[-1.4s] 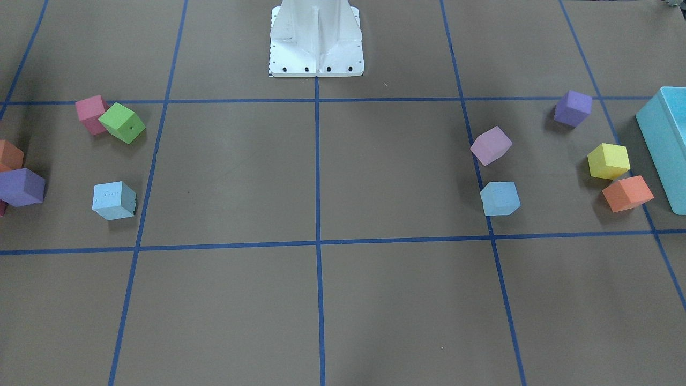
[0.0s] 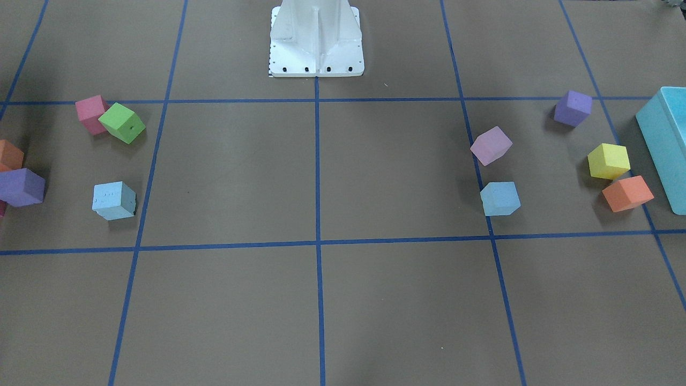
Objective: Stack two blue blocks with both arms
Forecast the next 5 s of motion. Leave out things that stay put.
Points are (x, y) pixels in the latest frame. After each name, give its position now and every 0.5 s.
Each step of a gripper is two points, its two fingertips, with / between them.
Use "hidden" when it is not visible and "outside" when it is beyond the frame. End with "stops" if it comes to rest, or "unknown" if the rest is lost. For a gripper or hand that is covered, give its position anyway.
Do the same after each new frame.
light blue block: (114, 200) (114, 200) (114, 200) (114, 200) (114, 200) (120, 199) (151, 195) (231, 186) (300, 179) (306, 177) (312, 175)
robot's right gripper: outside (32, 172)/outside (112, 187)/(69, 193) (132, 193)/(90, 200) (133, 196)/(91, 202) (133, 198)/(106, 202) (158, 193)/(132, 199) (254, 182)/(230, 185) (316, 178)/(293, 179) (328, 176)/(306, 175) (330, 172)/(308, 172)

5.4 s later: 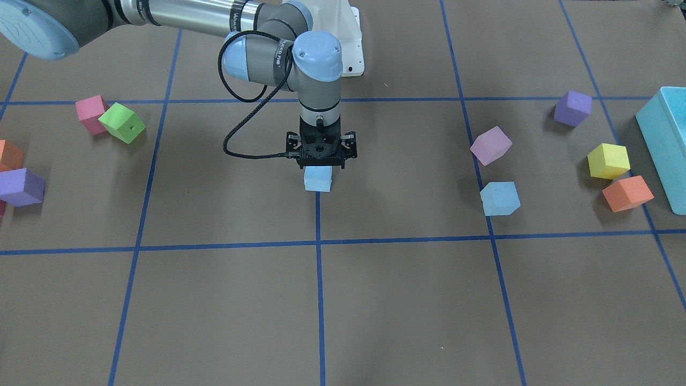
light blue block: (499, 198) (499, 198) (499, 198) (499, 198) (499, 198) (499, 198) (499, 198) (499, 198) (499, 198) (470, 188) (436, 177)
robot's left gripper: outside outside outside (669, 194)/(623, 182) (583, 195)/(541, 190) (528, 195)/(490, 193) (521, 197)/(483, 196) (521, 203)/(485, 203) (511, 207)/(483, 207) (501, 203)/(479, 202) (458, 185)/(434, 186)
robot's right gripper: (340, 168)/(304, 168) (304, 181)/(260, 181) (164, 208)/(111, 215) (1, 187)/outside outside outside stops

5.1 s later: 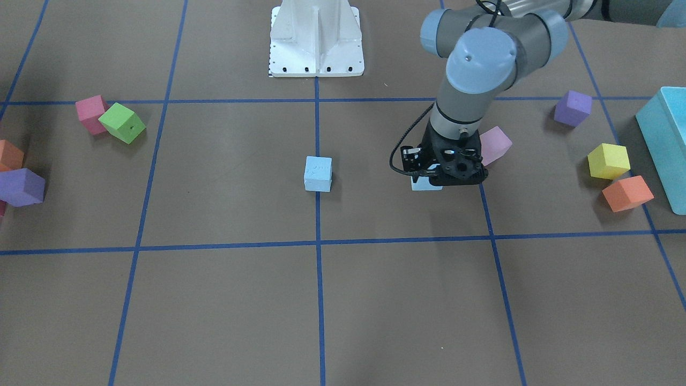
light blue block: (427, 174) (390, 166) (352, 159) (316, 151) (317, 154) stops
robot's left gripper: (439, 179)/(414, 180) (371, 156)/(347, 155) (336, 158)/(312, 156) (328, 161)/(305, 159) (329, 162)/(306, 160) (328, 165)/(306, 163) (327, 168)/(304, 166) (329, 168)/(300, 165) (344, 166)/(304, 162) (452, 185)/(408, 177) (632, 202)/(583, 188)

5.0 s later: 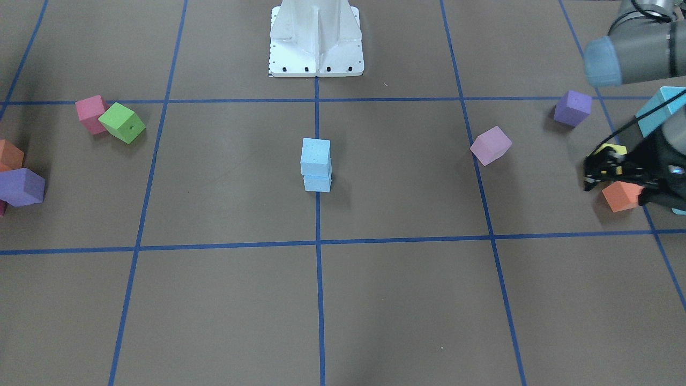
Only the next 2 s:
robot's left gripper: (635, 201)/(586, 188) outside outside outside outside

